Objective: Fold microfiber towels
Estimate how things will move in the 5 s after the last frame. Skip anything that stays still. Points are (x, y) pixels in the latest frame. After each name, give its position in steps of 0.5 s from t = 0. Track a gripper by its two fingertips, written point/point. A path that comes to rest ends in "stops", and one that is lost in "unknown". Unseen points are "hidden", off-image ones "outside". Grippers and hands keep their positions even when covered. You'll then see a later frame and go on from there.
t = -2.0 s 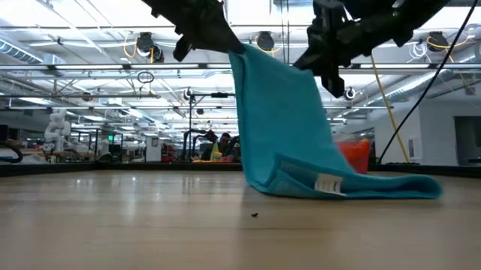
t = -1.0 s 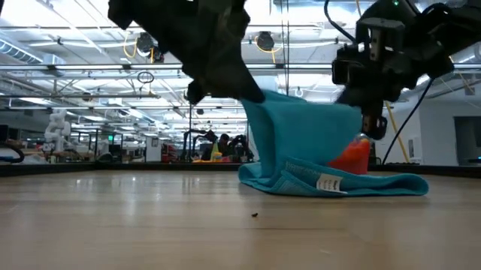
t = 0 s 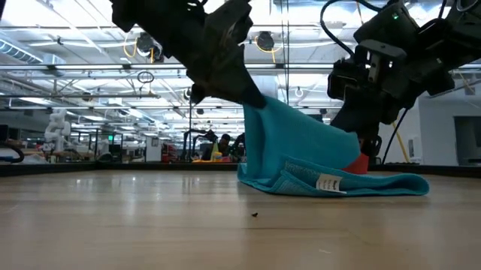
teal microfiber towel: (313, 160) (314, 160) (322, 166) (332, 173) (332, 175) (331, 175) (329, 175) (332, 178) (332, 178) (327, 176) (322, 174)
robot's left gripper: (262, 106)/(263, 105) (261, 109)/(265, 104) (263, 106)/(274, 89) (271, 97)/(283, 79) (265, 100)/(279, 85) (260, 109)/(275, 92) (258, 109)/(273, 94) (236, 135)/(250, 124) (248, 156)/(259, 144) (239, 173)/(249, 162) (245, 181)/(246, 179)
robot's right gripper: (325, 139)/(325, 139) (338, 134)/(336, 144) (371, 134)/(367, 158) (344, 102)/(343, 126) (382, 162)/(380, 168) (370, 119)/(366, 124) (364, 192)/(364, 192) (332, 94)/(332, 95) (314, 110)/(315, 111) (329, 126)/(331, 128) (325, 142)/(335, 154)

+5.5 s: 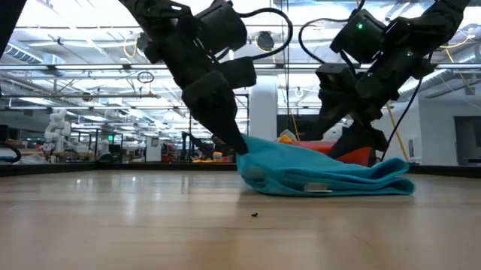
teal microfiber towel: (317, 172) (307, 168) (304, 164) (302, 161) (297, 158) (299, 154) (302, 152) (305, 153) (308, 157) (307, 167) (307, 171)
robot's left gripper: (244, 152)/(244, 152) (247, 142)/(247, 142) (251, 129)/(251, 129) (251, 127)/(250, 127) (239, 134)/(238, 135) (243, 125)/(243, 126) (244, 102)/(243, 102) (240, 109)/(242, 107) (242, 110)/(248, 106) (260, 101)/(270, 93) (286, 131)/(302, 118)
robot's right gripper: (312, 139)/(327, 158) (305, 125)/(305, 139) (309, 129)/(301, 138) (305, 140)/(296, 148) (300, 126)/(300, 126) (316, 121)/(316, 121) (322, 117)/(321, 117) (333, 128)/(332, 128) (336, 130)/(334, 130) (351, 108)/(335, 127) (368, 72)/(350, 93)

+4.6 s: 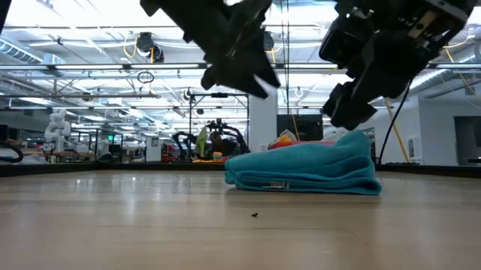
teal microfiber towel: (307, 168) (307, 172) (306, 173) (305, 174) (305, 172) (306, 172) (307, 169) (309, 137) (293, 92) (305, 86) (313, 110)
robot's left gripper: (266, 96)/(277, 86) (281, 151)/(297, 140) (281, 109)/(297, 91) (253, 114)/(261, 102) (269, 119)/(276, 103) (274, 177)/(278, 165) (274, 183)/(273, 181) (285, 107)/(285, 107) (273, 70)/(274, 70) (292, 70)/(292, 70) (304, 95)/(304, 95)
robot's right gripper: (351, 103)/(335, 124) (373, 71)/(356, 90) (346, 66)/(336, 79) (338, 163)/(337, 164) (340, 116)/(340, 116) (354, 66)/(354, 66) (350, 72)/(350, 72) (323, 68)/(323, 74) outside/(320, 18) (345, 2)/(348, 13) (351, 12)/(353, 21)

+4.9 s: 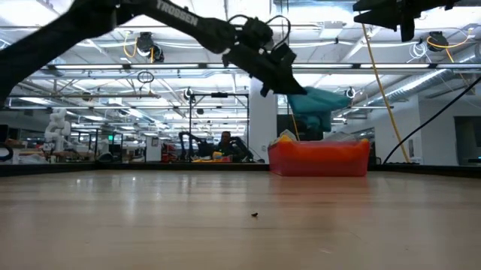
teal microfiber towel: (316, 107) (298, 126) (304, 123) (299, 136) (297, 137) (296, 138) (297, 139) (299, 141) stops
robot's left gripper: (305, 92)/(306, 92) (287, 116)/(287, 116) (292, 109)/(293, 109) (287, 129)/(289, 128) (283, 118)/(289, 118) (257, 70)/(263, 67) (243, 7)/(245, 5) outside outside outside outside
robot's right gripper: (351, 11)/(353, 20) (351, 14)/(353, 23) (351, 13)/(353, 23) (351, 14)/(353, 23) (351, 16)/(353, 25) (323, 29)/(325, 35) (287, 85)/(287, 85) (295, 132)/(295, 132) (311, 146)/(311, 146) (305, 124)/(305, 124) (286, 144)/(286, 144)

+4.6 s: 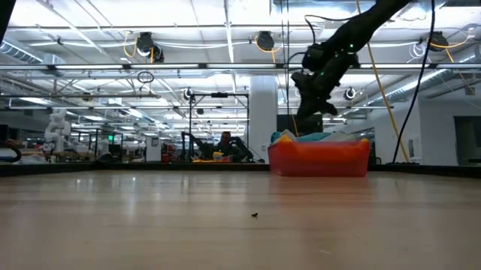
robot's left gripper: outside outside outside outside outside outside outside (185, 8)/(185, 8) (184, 13)/(184, 12) (184, 22)/(184, 22) (184, 23)/(184, 23)
robot's right gripper: (299, 120)/(299, 120) (287, 151)/(287, 151) (292, 120)/(292, 120) (312, 32)/(312, 32) outside outside (335, 15)/(335, 15) (358, 22)/(358, 22) (372, 31)/(372, 31) (376, 47)/(376, 47) (378, 75)/(378, 75)

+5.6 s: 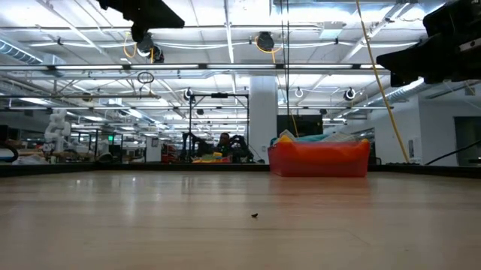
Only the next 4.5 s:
robot's left gripper: (185, 24)/(185, 24) (171, 45)/(171, 45) (139, 71)/(139, 71) (126, 61)/(126, 61) (115, 64)/(115, 64) stops

